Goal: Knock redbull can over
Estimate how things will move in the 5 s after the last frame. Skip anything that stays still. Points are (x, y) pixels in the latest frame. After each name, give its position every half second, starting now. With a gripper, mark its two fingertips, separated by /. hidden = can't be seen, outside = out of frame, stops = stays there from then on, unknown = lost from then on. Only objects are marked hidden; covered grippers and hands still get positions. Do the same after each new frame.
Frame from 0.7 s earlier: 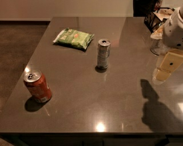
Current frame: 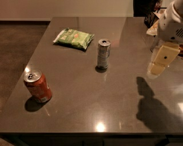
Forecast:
slim silver Red Bull can: (104, 54) (104, 54) (104, 54) (104, 54) (104, 54) (105, 53) (109, 51) (113, 43) (111, 43) (108, 47) (107, 49)
robot gripper with tan fingers: (151, 77)/(148, 33) (130, 65)/(136, 30) (110, 54)/(124, 27) (101, 56)/(116, 33) (95, 55)/(109, 36) (94, 52)/(105, 39) (101, 47)/(105, 41) (104, 38)/(108, 33) (102, 40)/(106, 34) (98, 45)/(101, 38) (96, 48)/(99, 41)

